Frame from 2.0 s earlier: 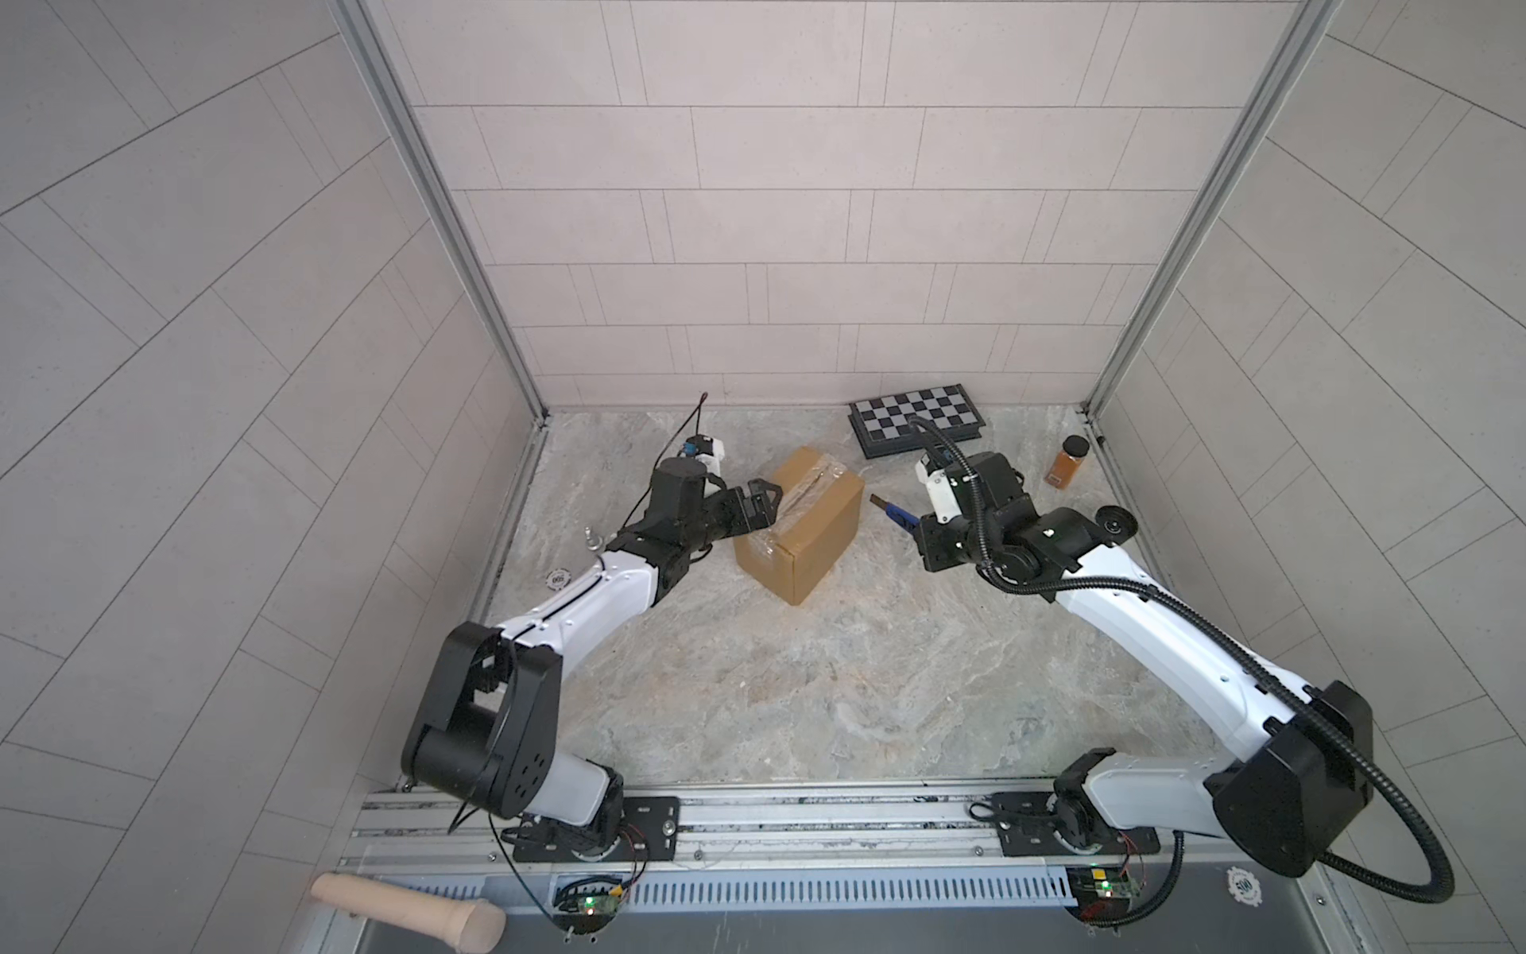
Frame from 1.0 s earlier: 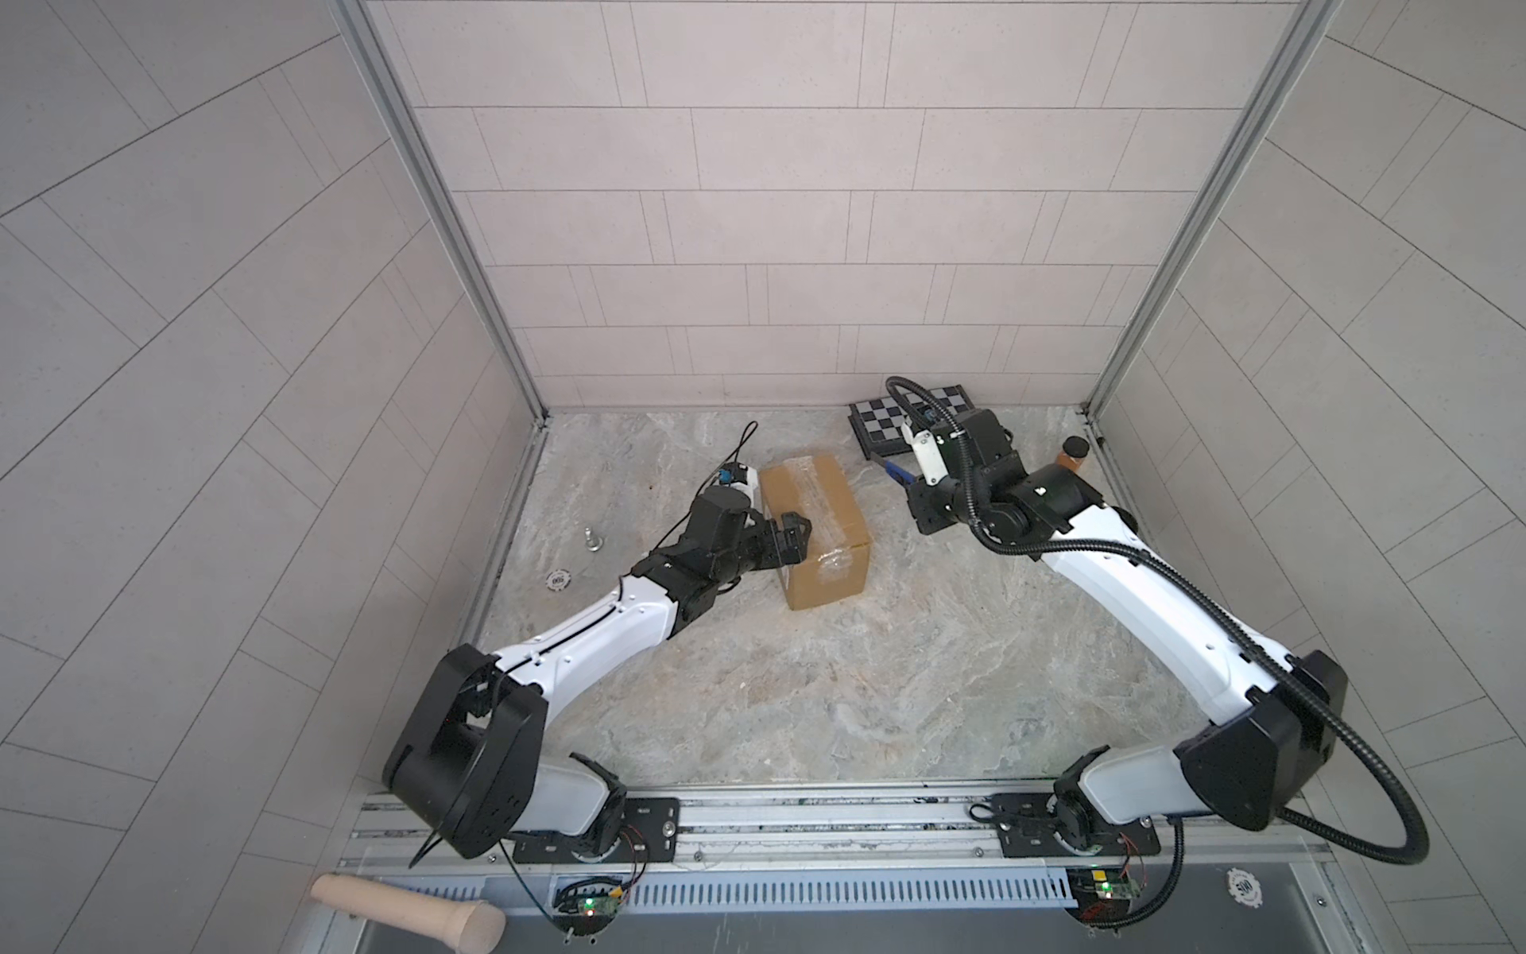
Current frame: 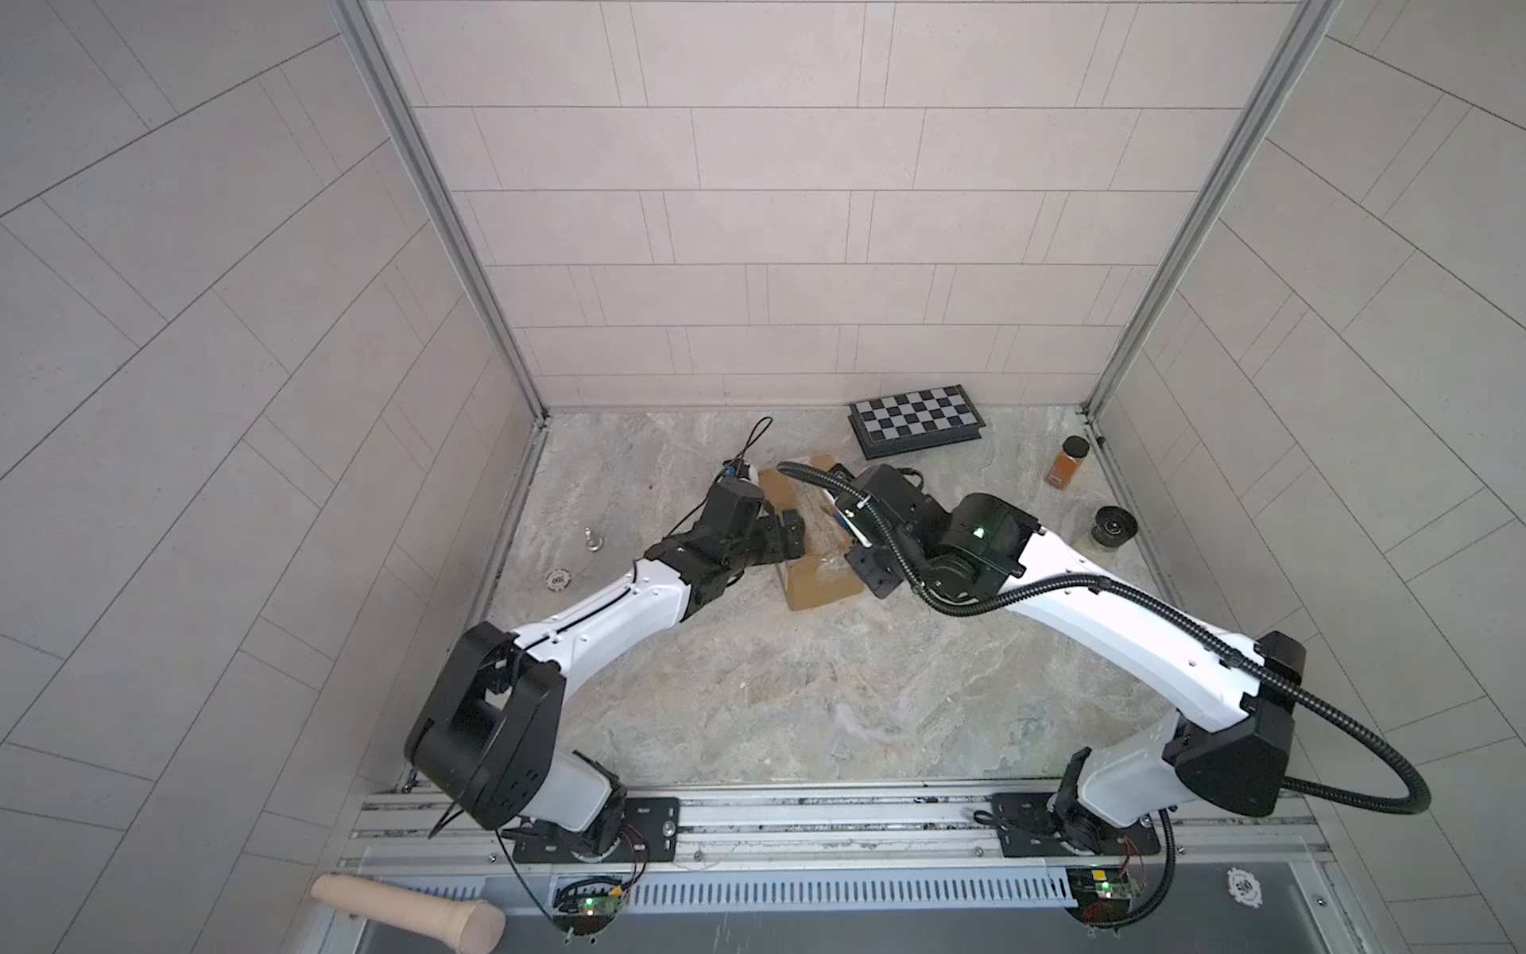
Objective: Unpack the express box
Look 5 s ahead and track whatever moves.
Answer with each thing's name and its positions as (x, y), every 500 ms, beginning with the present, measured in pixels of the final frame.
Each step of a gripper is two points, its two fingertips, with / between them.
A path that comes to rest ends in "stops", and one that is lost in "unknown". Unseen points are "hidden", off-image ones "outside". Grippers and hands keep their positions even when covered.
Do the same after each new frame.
right gripper: (849, 544)/(858, 534) (849, 545)/(858, 535) (849, 546)/(858, 536) (848, 549)/(857, 539) (842, 551)/(851, 541) (835, 548)/(845, 539) (831, 546)/(841, 536) stops

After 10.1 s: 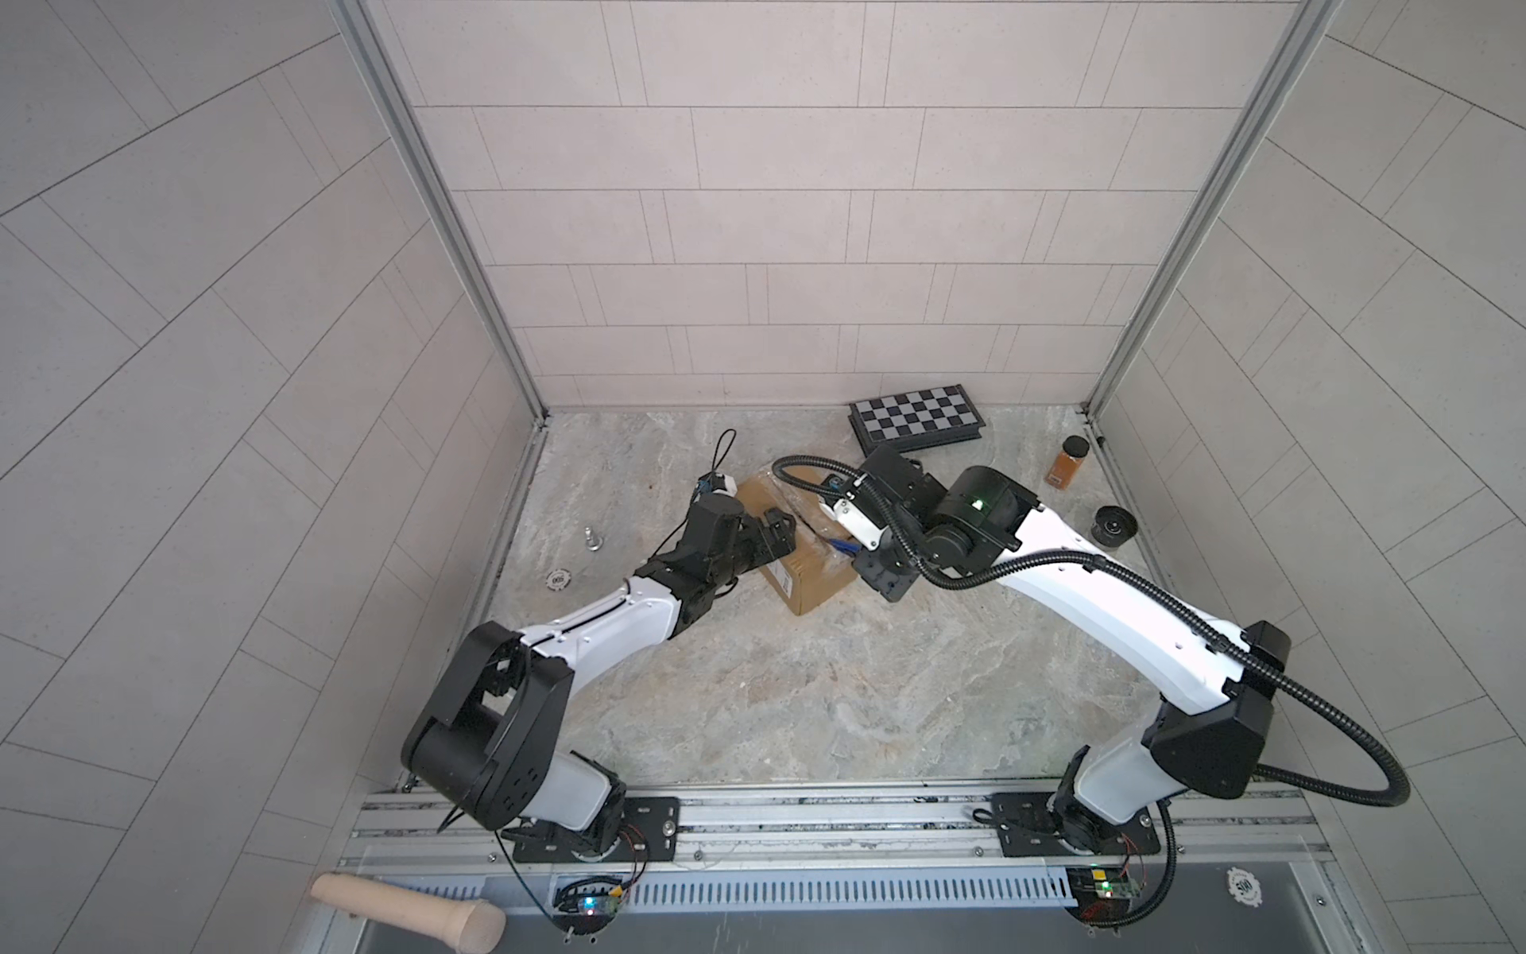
taped brown cardboard box: (799, 534) (794, 532) (794, 532) (788, 528) (782, 525) (782, 525) (781, 524) (784, 525) (808, 539) (825, 550) (830, 553)
blue utility knife: (851, 549) (833, 540) (830, 539) (822, 538) (820, 537) (833, 536) (833, 532) (833, 531) (846, 547) (870, 510) (878, 513)
left gripper: (792, 518)/(792, 549) (796, 520)/(796, 551) (796, 520)/(796, 551) (791, 516)/(793, 547) (787, 513)/(789, 544) (787, 513)/(789, 544) (783, 512)/(785, 543) (769, 510)/(772, 543) (773, 516)/(776, 550) (816, 540)/(818, 571) (832, 552)/(833, 585)
right gripper: (856, 560)/(866, 549) (835, 550)/(845, 540) (832, 549)/(842, 539) (823, 547)/(833, 538) (820, 547)/(830, 537) (835, 548)/(845, 536) (836, 544)/(845, 533) (836, 543)/(846, 533) (856, 557)/(863, 545) (876, 519)/(883, 508) (884, 523)/(891, 511)

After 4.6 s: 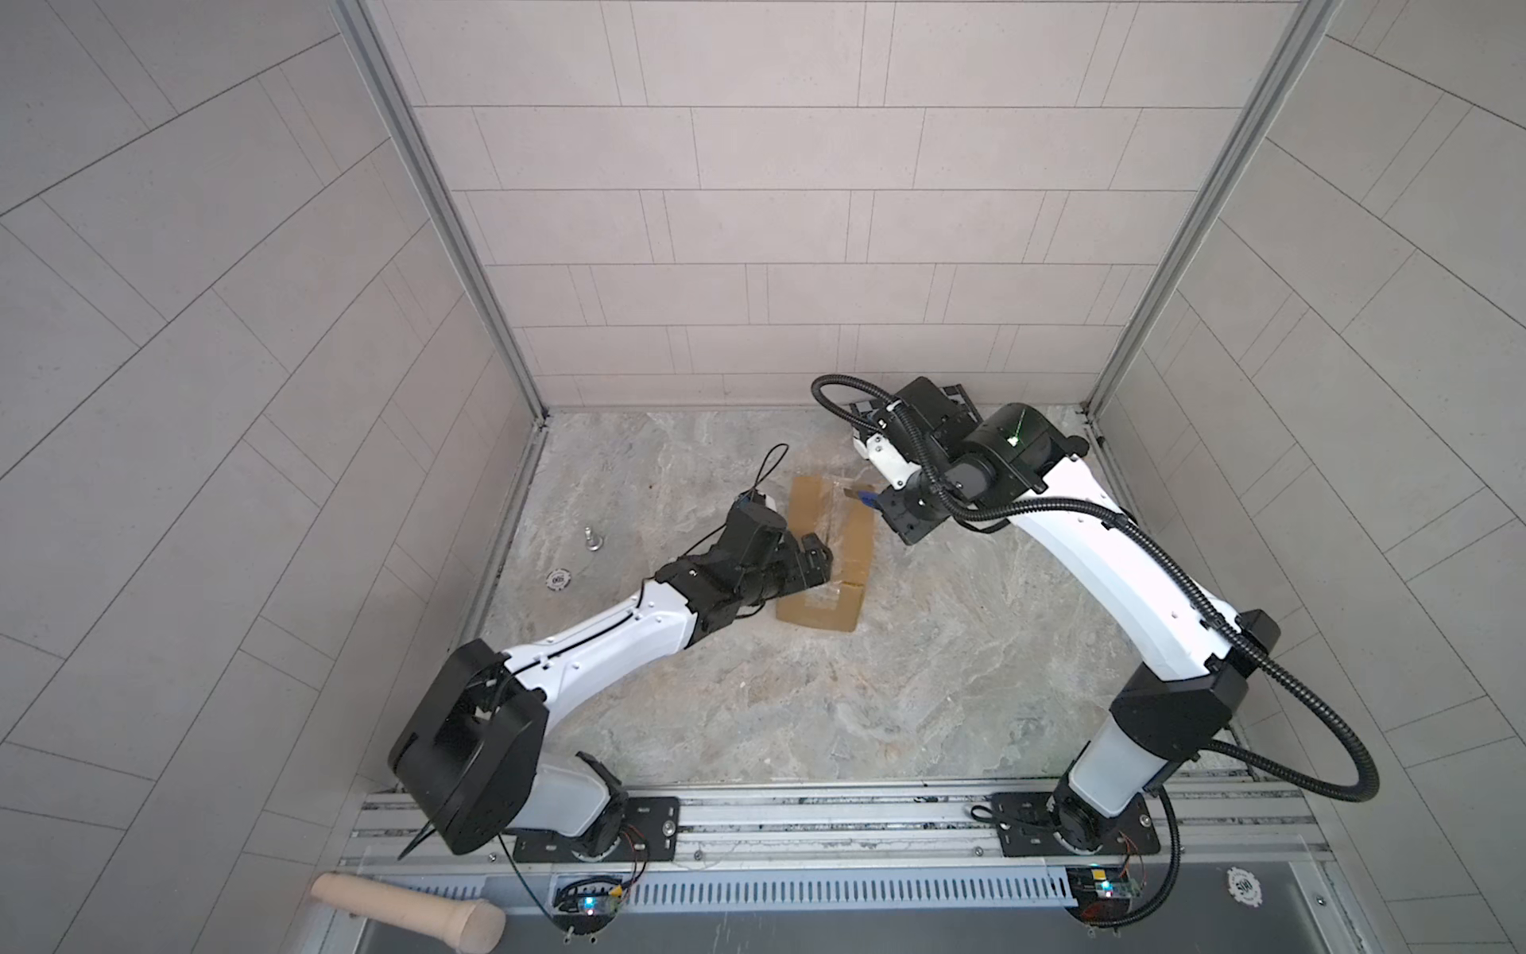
blue utility knife: (875, 501) (879, 516) (882, 532) (881, 544) (872, 555) (855, 563) (839, 565) (833, 561) (846, 564) stops
right gripper: (880, 510)/(887, 498) (884, 526)/(892, 514) (889, 542)/(896, 530) (889, 553)/(897, 541) (877, 564)/(884, 552) (856, 573)/(865, 561) (839, 575)/(849, 563) (833, 571)/(843, 559) (846, 574)/(855, 562) stops

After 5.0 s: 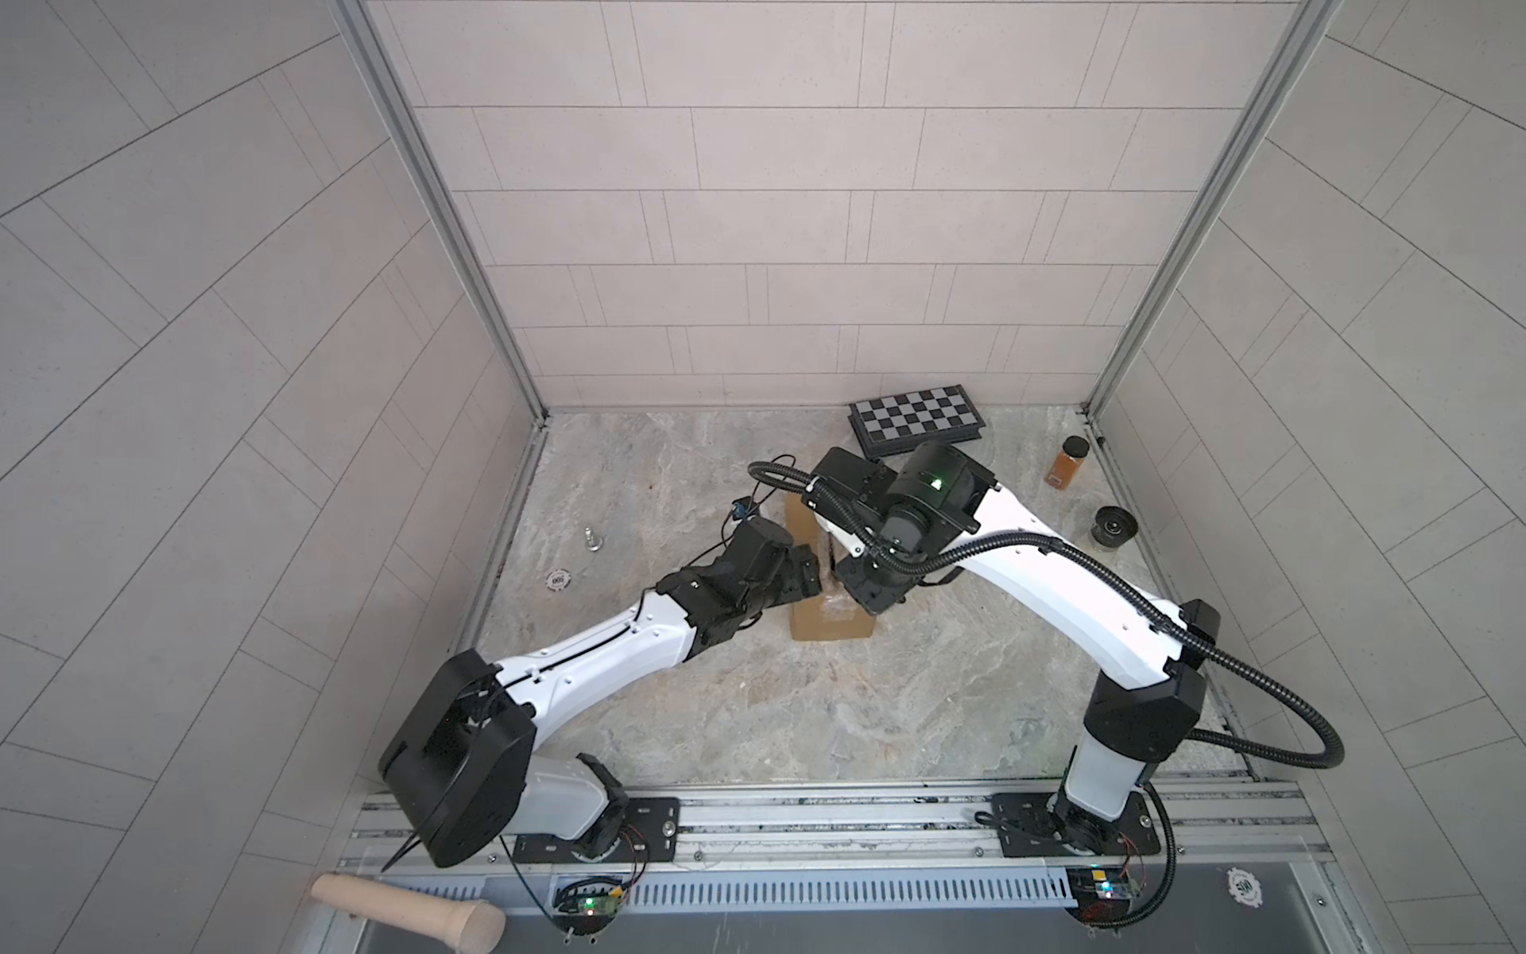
blue utility knife: (844, 570) (851, 572) (854, 576) (859, 576) (866, 576) (880, 566) (904, 524) (869, 501) (832, 507) (860, 523) (889, 539)
left gripper: (813, 553)/(818, 591) (813, 553)/(818, 591) (813, 553)/(818, 591) (814, 553)/(819, 591) (815, 553)/(820, 591) (803, 543)/(807, 580) (784, 524)/(786, 561) (780, 529)/(781, 566) (781, 545)/(777, 581) (788, 555)/(784, 592) (796, 564)/(790, 602)
right gripper: (844, 580)/(854, 568) (853, 580)/(860, 568) (857, 583)/(864, 571) (864, 583)/(871, 571) (870, 583)/(877, 571) (882, 574)/(890, 562) (906, 533)/(915, 521) (878, 510)/(884, 498) (844, 517)/(850, 505) (869, 533)/(876, 521) (894, 549)/(902, 537)

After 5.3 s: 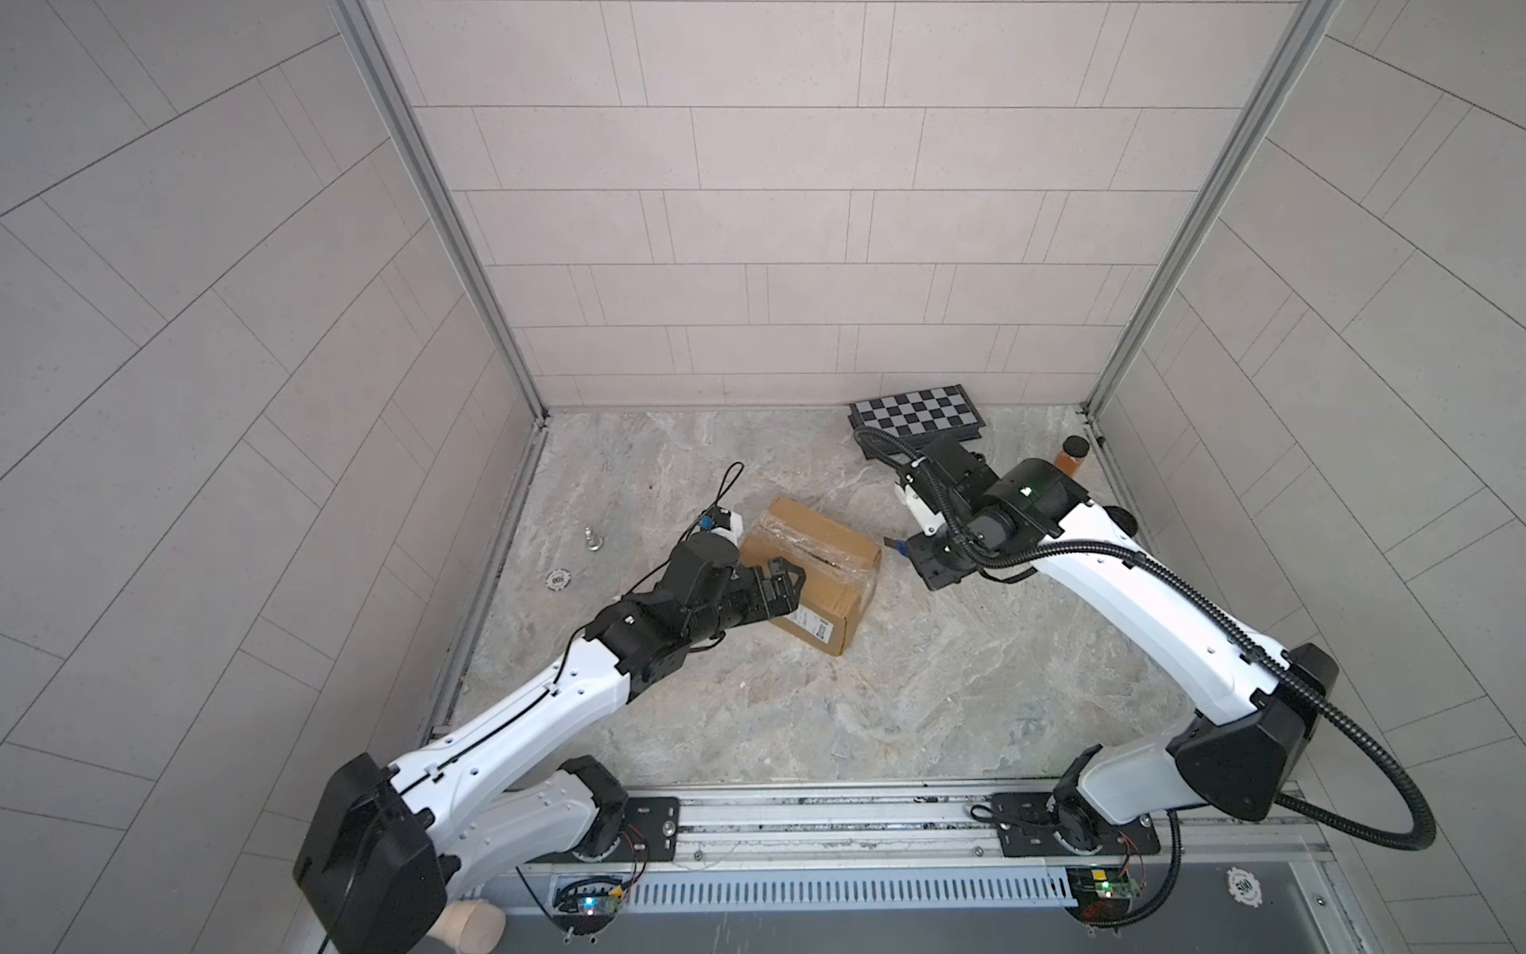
blue utility knife: (906, 549) (877, 560) (885, 532) (875, 582) (865, 591) (860, 592) (846, 594) (846, 594) (845, 592) (842, 586) (837, 577)
right gripper: (908, 558)/(918, 546) (885, 570)/(892, 558) (899, 546)/(906, 534) (882, 596)/(892, 584) (870, 603)/(879, 591) (864, 604)/(874, 592) (849, 606)/(858, 594) (849, 606)/(858, 594) (848, 604)/(857, 592) (844, 598)/(854, 586) (839, 589)/(849, 580)

